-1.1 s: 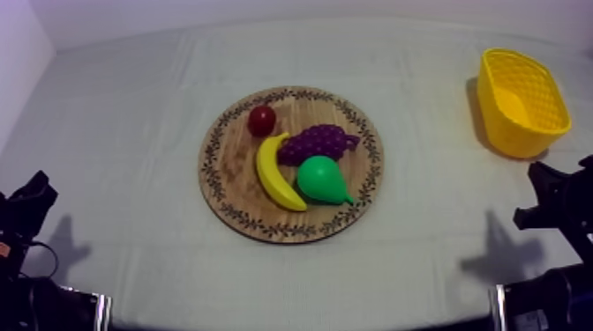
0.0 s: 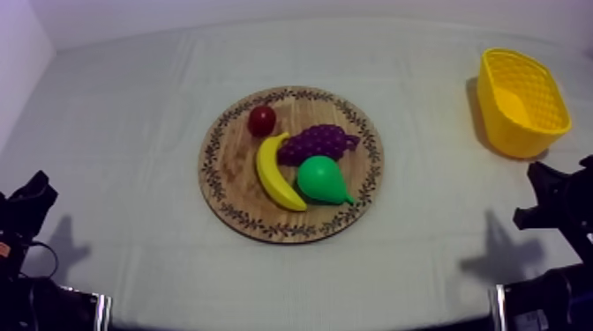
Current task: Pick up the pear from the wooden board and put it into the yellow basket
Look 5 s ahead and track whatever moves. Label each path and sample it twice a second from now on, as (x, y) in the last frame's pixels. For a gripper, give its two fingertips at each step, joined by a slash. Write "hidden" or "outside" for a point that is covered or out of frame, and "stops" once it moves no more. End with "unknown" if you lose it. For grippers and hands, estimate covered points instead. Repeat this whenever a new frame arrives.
green pear: (322, 180) (322, 180) (322, 180) (322, 180) (322, 180) (322, 180) (322, 180) (322, 180) (322, 180) (322, 181) (329, 162)
robot's right gripper: (532, 171)/(533, 171) (528, 173)/(529, 173) (545, 158)/(545, 158) (582, 59)/(583, 59) (492, 8)/(493, 7) (442, 99)/(450, 73) (413, 134)/(434, 90) (356, 158)/(385, 113) (339, 185)/(366, 141) (321, 202)/(347, 155) (314, 202)/(338, 158)

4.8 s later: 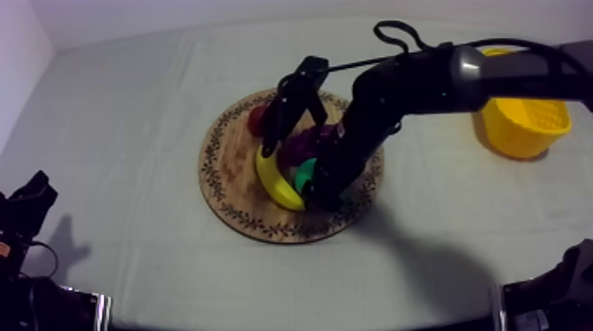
green pear: (321, 181) (342, 134) (363, 87) (413, 62) (506, 70) (534, 87) (517, 96) (506, 99) stops
robot's right gripper: (317, 203)/(342, 158) (314, 193)/(333, 159) (326, 176)/(346, 143) outside (527, 57)/(560, 64) (514, 83)/(546, 88) (501, 84)/(541, 88) (519, 73)/(524, 74) (557, 89)/(557, 89) (555, 154)/(555, 154) (543, 174)/(546, 173)

